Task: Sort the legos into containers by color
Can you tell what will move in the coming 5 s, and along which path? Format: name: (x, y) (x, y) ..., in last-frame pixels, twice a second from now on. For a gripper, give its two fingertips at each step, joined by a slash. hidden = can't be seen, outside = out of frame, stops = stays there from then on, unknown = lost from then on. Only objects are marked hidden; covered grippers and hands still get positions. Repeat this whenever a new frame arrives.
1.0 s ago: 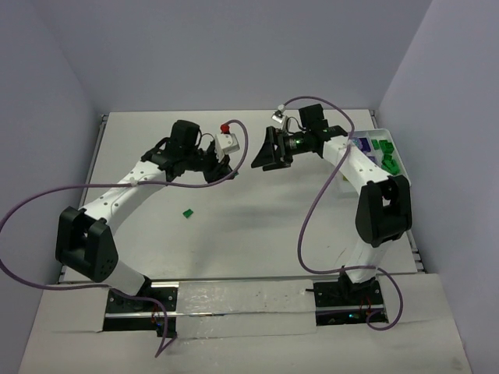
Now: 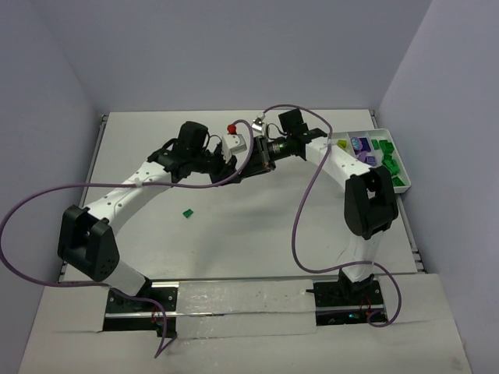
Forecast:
small green lego brick: (188, 213) (188, 213) (188, 213) (188, 213) (188, 213) (188, 213) (188, 213) (188, 213) hidden (230, 196) (240, 201)
robot's left gripper: (240, 177)/(241, 180) (224, 162)/(238, 179) (186, 161)/(205, 168) (177, 164)/(196, 168) (172, 180)/(188, 186) (173, 207)/(182, 216) (180, 205)/(190, 214) (183, 212)/(190, 219) (189, 212)/(190, 213) (228, 191)/(230, 193) (242, 203)/(242, 205)
robot's right gripper: (240, 176)/(241, 176) (287, 156)/(287, 156) (388, 150)/(389, 150) (391, 155)/(392, 155) (380, 149)/(397, 148) (336, 129)/(359, 125) (332, 138)/(354, 135) (331, 139)/(353, 136) (310, 149)/(330, 148) (257, 171)/(264, 173) (248, 192)/(250, 186)

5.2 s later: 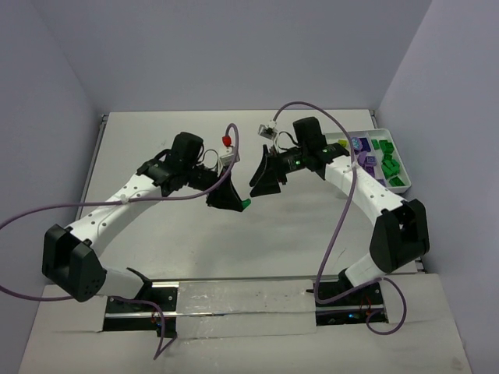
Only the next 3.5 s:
small green lego brick: (246, 203) (244, 204) (242, 203) (288, 178) hidden hidden hidden hidden
robot's left gripper: (243, 206)/(244, 208) (244, 206)/(244, 208) (243, 205)/(243, 206) (219, 177)/(228, 187) (191, 164)/(210, 170) (186, 162)/(205, 168) (181, 161)/(201, 166) (165, 156)/(185, 158)
robot's right gripper: (250, 194)/(249, 185) (246, 205)/(243, 195) (243, 202)/(243, 200) (275, 180)/(276, 178) (367, 151)/(371, 150) (380, 148)/(383, 148) (378, 148)/(390, 147) (350, 139)/(374, 138)

